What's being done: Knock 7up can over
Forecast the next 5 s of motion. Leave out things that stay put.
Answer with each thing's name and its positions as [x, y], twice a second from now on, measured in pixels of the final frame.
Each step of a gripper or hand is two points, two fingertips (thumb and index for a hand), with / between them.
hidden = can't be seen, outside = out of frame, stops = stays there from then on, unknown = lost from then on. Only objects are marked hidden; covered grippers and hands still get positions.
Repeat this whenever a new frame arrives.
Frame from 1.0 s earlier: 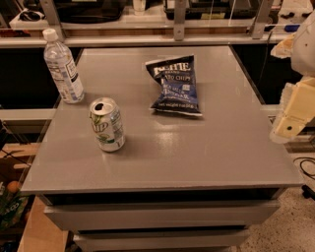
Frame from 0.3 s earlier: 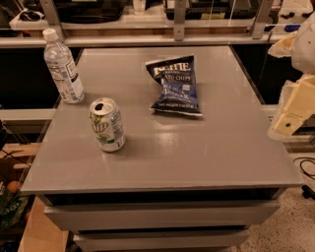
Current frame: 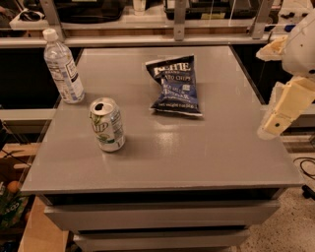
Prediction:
robot gripper: [262, 135]/[257, 55] [237, 138]/[233, 60] [222, 141]/[220, 63] [204, 145]/[204, 69] [168, 152]/[171, 80] [145, 157]/[153, 89] [128, 159]/[141, 96] [116, 160]/[133, 99] [108, 160]/[128, 100] [101, 153]/[121, 99] [96, 136]/[113, 104]
human hand: outside outside outside [12, 15]/[15, 11] [10, 17]/[13, 13] [12, 9]/[18, 4] [16, 5]/[21, 1] [18, 7]/[24, 4] [19, 13]/[27, 10] [13, 16]/[19, 11] outside

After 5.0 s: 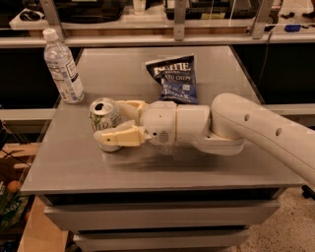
7up can: [107, 125] [108, 124] [113, 122] [121, 115] [125, 116] [128, 120] [130, 125] [133, 131] [131, 136] stops
robot gripper: [96, 136]/[113, 104] [99, 132]/[113, 105] [104, 129]/[116, 102] [116, 126]/[118, 95] [122, 129]/[117, 99] [125, 134]/[116, 105] [127, 141]/[119, 111] [129, 147]/[122, 117] [129, 155]/[122, 124] stops
human hand: outside outside outside outside [22, 14]/[30, 9] [27, 19]/[34, 14] outside outside outside outside outside

